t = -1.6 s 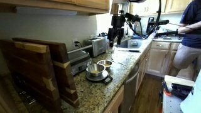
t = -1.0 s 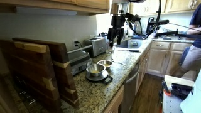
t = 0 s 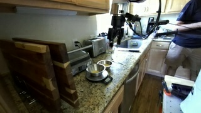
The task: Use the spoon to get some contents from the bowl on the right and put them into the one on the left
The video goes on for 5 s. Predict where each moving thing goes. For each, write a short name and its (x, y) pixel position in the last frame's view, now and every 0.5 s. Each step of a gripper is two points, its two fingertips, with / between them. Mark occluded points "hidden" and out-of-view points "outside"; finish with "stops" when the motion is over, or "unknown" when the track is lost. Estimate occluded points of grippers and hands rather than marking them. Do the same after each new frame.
gripper: (118, 44)/(111, 47) (118, 44)/(111, 47) (118, 44)/(111, 47) (118, 44)/(111, 47) (117, 43)/(110, 45) (118, 45)/(112, 47) (117, 45)/(112, 47) (116, 45)/(111, 48) (116, 45)/(111, 47) (117, 48)/(112, 51) (118, 50)/(113, 53)

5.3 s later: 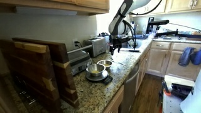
metal spoon: (117, 62) (117, 62) (117, 62) (117, 62) (117, 62) (116, 61) (114, 59) (112, 57) (113, 55) (117, 60) (119, 63)
gripper: (118, 52)/(113, 55) (118, 57)/(112, 59) (117, 58)/(112, 61) (117, 60)/(113, 62) (118, 61)/(116, 62) (117, 61)/(116, 62) (114, 61)/(114, 61) (113, 57)/(113, 58) (114, 54)/(114, 54) (116, 54)/(116, 55) (115, 60)/(115, 61)

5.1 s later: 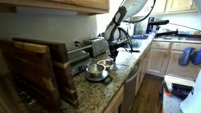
gripper: (115, 61)/(114, 61) (111, 55)/(111, 55) (115, 52)/(112, 53) (119, 54)/(114, 58) (119, 58)/(115, 62) (119, 61)/(116, 64) (118, 63)/(116, 65) (118, 62)/(116, 65) (118, 63)/(117, 64) (115, 63)/(115, 63) (115, 62)/(114, 63)

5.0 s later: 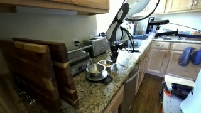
metal spoon: (118, 64) (118, 64) (118, 64) (118, 64) (118, 64) (118, 64) (118, 64) (118, 64) (118, 64) (117, 61) (117, 56)
gripper: (115, 62)/(114, 63) (115, 58)/(113, 60) (116, 59)/(114, 61) (118, 59)/(115, 63) (118, 60)/(115, 63) (119, 62)/(116, 65) (118, 62)/(116, 64) (117, 63)/(116, 64) (117, 63)/(116, 63) (116, 61)/(116, 61) (115, 56)/(115, 57)

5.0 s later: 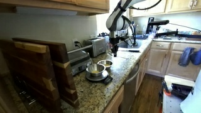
metal spoon: (117, 56) (116, 54) (115, 55) (114, 57) (113, 58) (113, 58) (112, 58) (112, 58) stops
gripper: (115, 56)/(115, 57) (115, 54)/(115, 55) (115, 54)/(115, 55) (113, 58)/(113, 58) (112, 59)/(112, 59) (111, 58)/(111, 59) (111, 59)/(111, 59) (112, 59)/(112, 59) (113, 60)/(114, 61) (113, 59)/(113, 59) (113, 58)/(114, 58)

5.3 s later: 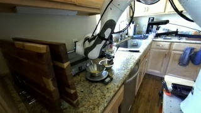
metal spoon: (114, 57) (113, 58) (112, 60) (112, 61) (111, 60) (111, 60) (112, 59) (112, 57) (110, 57) (107, 57) (105, 59)
gripper: (113, 57)/(114, 57) (111, 59)/(111, 59) (110, 62)/(110, 62) (110, 62)/(111, 62) (109, 62)/(110, 62) (110, 60)/(110, 60) (111, 60)/(112, 60) (111, 58)/(111, 59) (110, 57)/(110, 57) (106, 58)/(106, 58) (103, 60)/(103, 60)

